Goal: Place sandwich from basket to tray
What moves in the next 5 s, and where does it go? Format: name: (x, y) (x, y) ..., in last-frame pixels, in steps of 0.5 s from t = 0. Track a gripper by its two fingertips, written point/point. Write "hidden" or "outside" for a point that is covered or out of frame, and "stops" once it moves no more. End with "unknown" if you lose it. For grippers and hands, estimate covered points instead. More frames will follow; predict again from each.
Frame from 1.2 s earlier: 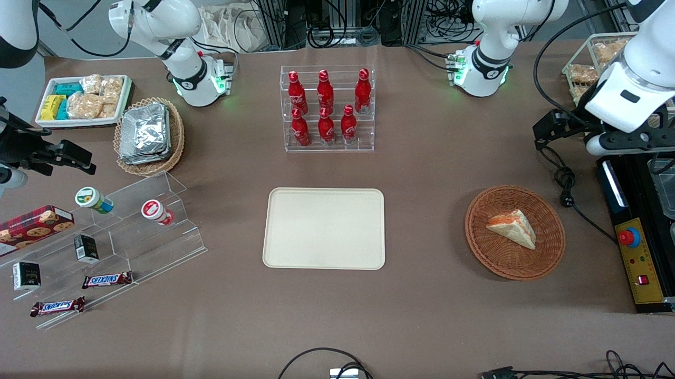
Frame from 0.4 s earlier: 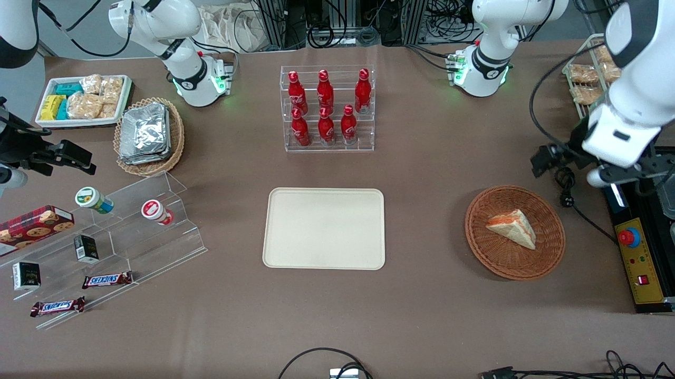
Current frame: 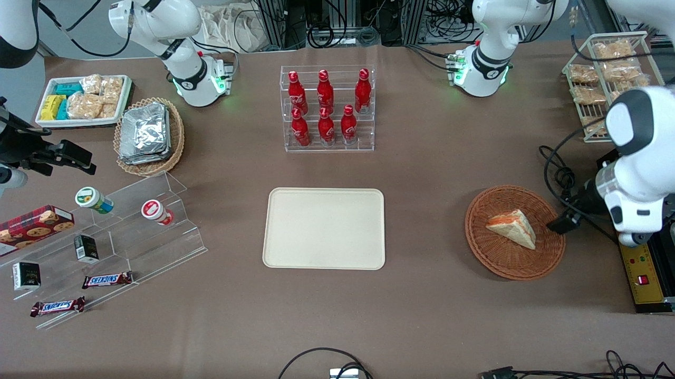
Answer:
triangular wrapped sandwich: (513, 227) (513, 227) (513, 227) (511, 229) (518, 231) (517, 221) (443, 216) (400, 230) (376, 241) (370, 243) (369, 244)
gripper: (550, 225)/(571, 201) (527, 241)/(539, 214) (516, 234)/(525, 209) (510, 232)/(516, 215) (514, 226)/(520, 220) (533, 210)/(540, 209) (441, 185)/(449, 186) (394, 212)/(400, 213) (378, 218)/(384, 219) (366, 225)/(372, 225) (360, 225)/(378, 227)

